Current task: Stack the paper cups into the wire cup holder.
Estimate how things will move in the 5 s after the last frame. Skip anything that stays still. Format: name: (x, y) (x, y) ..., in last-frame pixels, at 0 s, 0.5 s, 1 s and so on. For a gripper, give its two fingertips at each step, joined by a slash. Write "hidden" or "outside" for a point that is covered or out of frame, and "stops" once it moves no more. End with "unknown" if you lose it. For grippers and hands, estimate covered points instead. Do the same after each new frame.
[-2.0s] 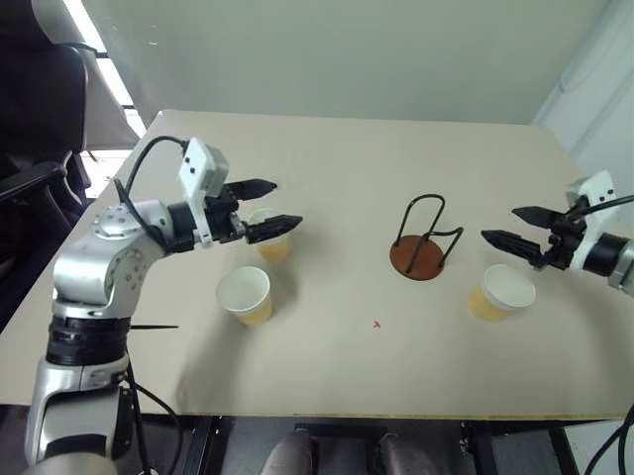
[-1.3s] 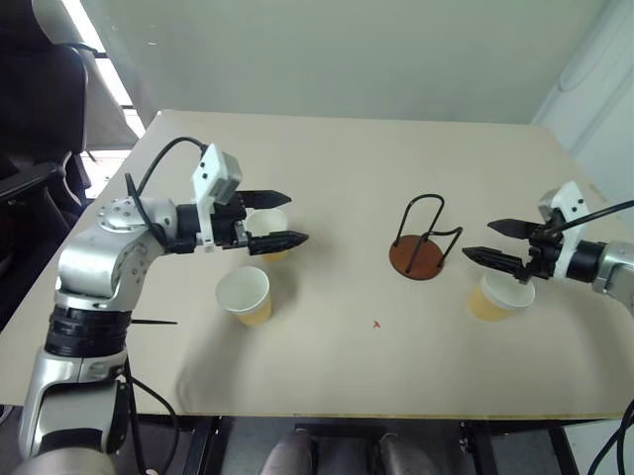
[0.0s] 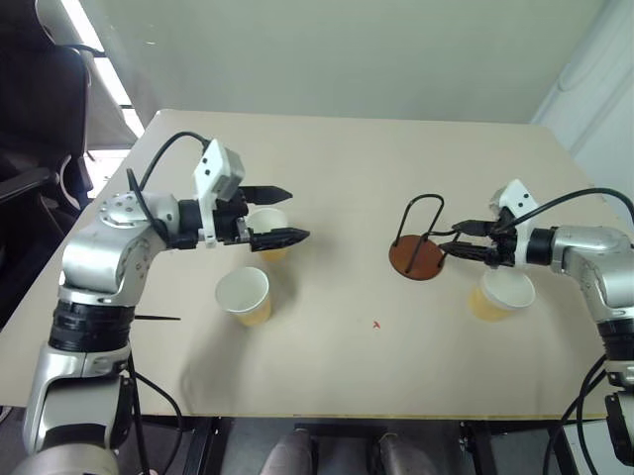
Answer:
wire cup holder with wooden base: (422, 243) (420, 246) (390, 263) (381, 281) (378, 296) (375, 305) stops
left gripper: (293, 195)/(310, 234) (292, 193)/(309, 230) (306, 215)/(312, 261) (313, 231)/(316, 279) (319, 241)/(322, 291) (321, 242)/(324, 292) (307, 234)/(310, 283) (265, 253)/(262, 309) (243, 271)/(240, 326) (244, 274)/(240, 329) (244, 290)/(243, 322)
right gripper: (452, 227)/(438, 245) (447, 235)/(444, 239) (421, 247)/(419, 252) (411, 261)/(411, 275) (407, 274)/(406, 297) (413, 274)/(412, 310) (443, 245)/(435, 282) (431, 212)/(424, 254) (422, 230)/(423, 275) (416, 254)/(423, 310) (417, 245)/(422, 299)

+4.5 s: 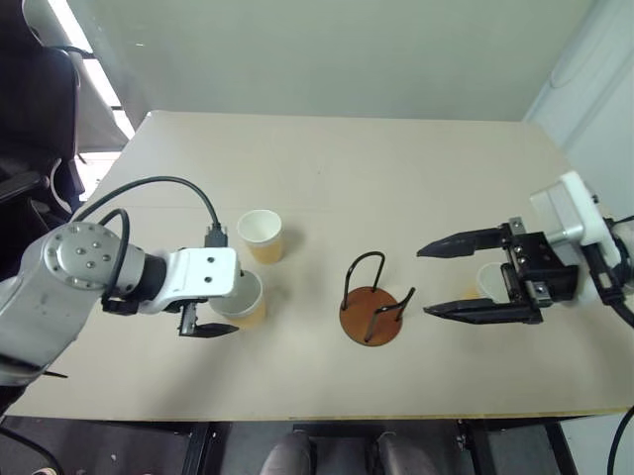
yellow and white paper cup: (244, 297) (241, 294) (238, 292) (257, 223) (287, 184) (346, 205) (387, 232) (381, 252) (377, 264) (386, 294) (385, 298)
left gripper: (244, 274)/(240, 329) (244, 290)/(243, 322) (244, 307)/(246, 315) (254, 235)/(265, 250) (277, 193)/(294, 215) (329, 209)/(345, 237) (369, 232)/(382, 262) (369, 254)/(377, 280) (361, 269)/(369, 289) (373, 249)/(361, 282) (369, 215)/(358, 265)
right gripper: (416, 254)/(423, 310) (417, 245)/(422, 299) (418, 237)/(421, 289) (430, 245)/(432, 294) (440, 248)/(441, 296) (442, 253)/(441, 299) (444, 252)/(441, 299) (444, 250)/(441, 296) (445, 248)/(441, 294) (463, 259)/(459, 302) (486, 272)/(482, 312)

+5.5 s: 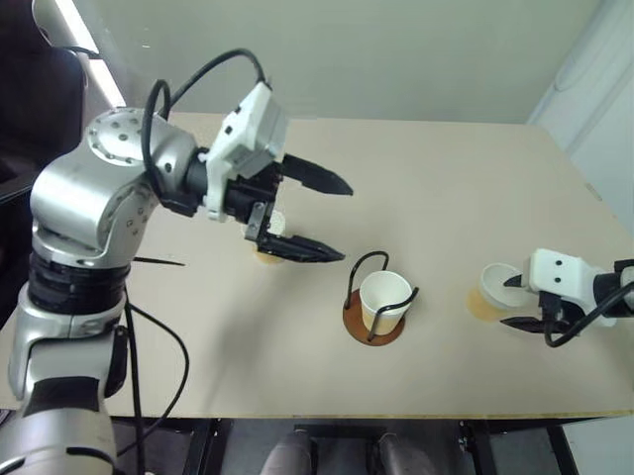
yellow and white paper cup: (501, 292) (498, 282) (477, 228) (427, 252) (410, 261) (403, 277) (392, 299) stops
left gripper: (354, 193)/(346, 257) (306, 217)/(300, 273) (294, 210)/(290, 265) (301, 206)/(296, 260) (303, 207)/(298, 262) (303, 206)/(298, 261) (303, 205)/(298, 259) (253, 213)/(251, 261) (256, 211)/(254, 256) (269, 227)/(267, 250) (269, 241)/(270, 249)
right gripper: (502, 284)/(499, 322) (494, 289)/(488, 299) (478, 238)/(468, 252) (431, 269)/(423, 283) (414, 276)/(410, 291) (407, 289)/(408, 307) (385, 263)/(392, 313) (399, 226)/(400, 275) (405, 222)/(404, 270) stops

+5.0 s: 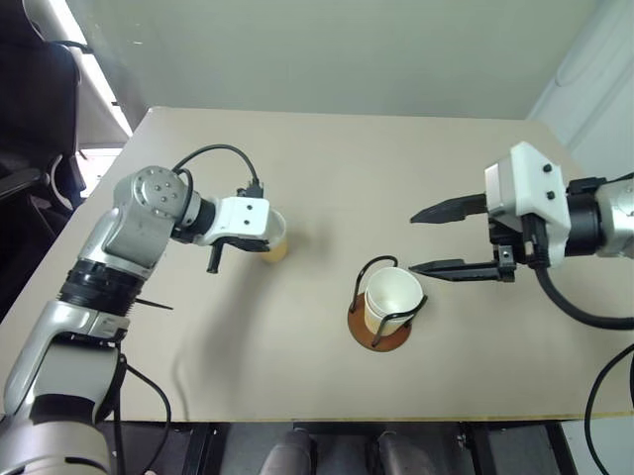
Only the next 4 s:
yellow and white paper cup: (266, 236) (308, 185) (375, 174) (401, 216) (405, 254) (392, 262) (393, 275) (393, 287) (393, 292)
left gripper: (269, 241)/(270, 249) (305, 192)/(310, 205) (360, 175)/(367, 195) (386, 211)/(390, 230) (395, 250)/(397, 268) (383, 265)/(382, 278) (368, 221)/(372, 249) (352, 178)/(361, 220) (323, 162)/(341, 205)
right gripper: (409, 221)/(408, 268) (425, 235)/(423, 278) (459, 237)/(452, 277) (496, 226)/(485, 271) (508, 206)/(492, 254) (508, 199)/(491, 247) (500, 200)/(482, 240) (493, 201)/(473, 233) (490, 203)/(469, 227)

